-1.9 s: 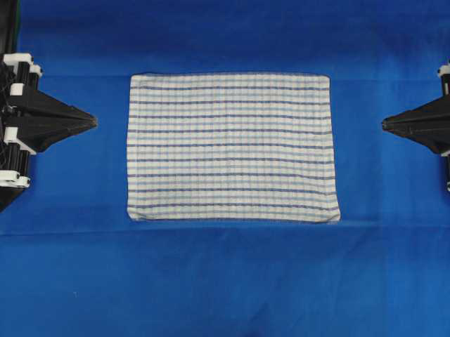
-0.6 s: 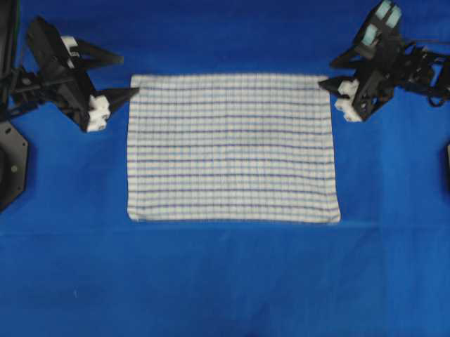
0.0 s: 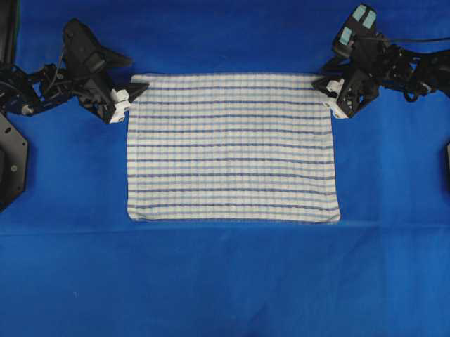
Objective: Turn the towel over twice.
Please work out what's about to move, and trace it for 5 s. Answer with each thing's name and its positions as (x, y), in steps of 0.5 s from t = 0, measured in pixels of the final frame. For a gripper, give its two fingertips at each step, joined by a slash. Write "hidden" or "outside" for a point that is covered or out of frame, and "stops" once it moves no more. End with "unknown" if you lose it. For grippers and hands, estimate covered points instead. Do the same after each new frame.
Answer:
blue-striped white towel: (231, 147) (232, 143) (235, 108) (239, 40) (238, 19) (237, 62) (236, 112) (233, 143) (231, 145) (230, 152) (230, 153)
robot's left gripper: (129, 61)/(147, 87) (138, 79)/(140, 81) (145, 33)/(147, 36) outside outside (133, 73)/(134, 77) (129, 165)/(130, 168) (129, 208)/(128, 212) (129, 209)/(129, 212) (132, 196)/(131, 220) (131, 157)/(128, 201)
robot's right gripper: (311, 91)/(328, 65) (316, 83)/(323, 73) (329, 38)/(337, 29) outside outside (349, 64)/(356, 52) (343, 165)/(347, 154) (341, 205)/(344, 193) (338, 209)/(341, 197) (332, 221)/(340, 185) (335, 194)/(338, 151)

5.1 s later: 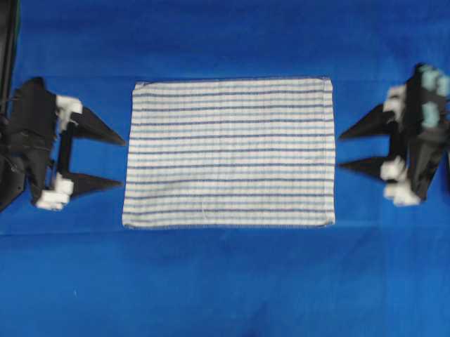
blue-striped white towel: (230, 153) (230, 153) (230, 153) (230, 153) (230, 153) (230, 153) (231, 152) (232, 143) (238, 85) (242, 34) (242, 41)
robot's left gripper: (126, 143)/(123, 189) (89, 103)/(89, 153) (87, 98)/(88, 148) (107, 69)/(120, 112) (125, 67)/(142, 102) (134, 69)/(152, 99) (140, 83)/(142, 87) (143, 72)/(145, 75) (141, 12)/(143, 17) outside outside
robot's right gripper: (339, 178)/(342, 133) (369, 124)/(376, 76) (369, 124)/(375, 78) (342, 87)/(358, 51) (320, 86)/(339, 56) (315, 89)/(333, 61) (321, 81)/(327, 72) (321, 75)/(327, 66) (345, 5)/outside outside outside

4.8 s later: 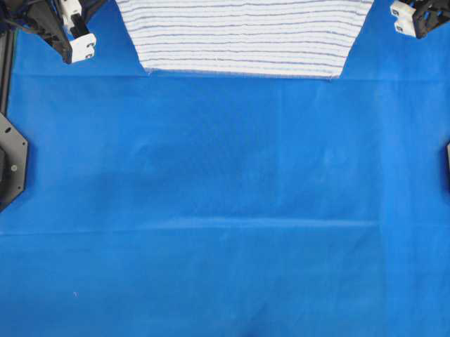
blue-striped white towel: (243, 24) (240, 70) (236, 118) (232, 152) (231, 159) stops
robot's left gripper: outside (134, 56)/(136, 61) (132, 165)/(132, 169) (135, 230)/(135, 234) (136, 233)/(135, 237) (140, 215)/(133, 258) (143, 175)/(132, 224) (105, 108)/(100, 163) (95, 97)/(93, 152) (61, 93)/(60, 146) unknown
robot's right gripper: outside (362, 42)/(371, 30) (336, 167)/(342, 157) (333, 227)/(338, 216) (330, 231)/(336, 220) (315, 238)/(331, 200) (321, 208)/(330, 159) (380, 149)/(389, 93) (382, 132)/(395, 78) (414, 111)/(431, 62) unknown

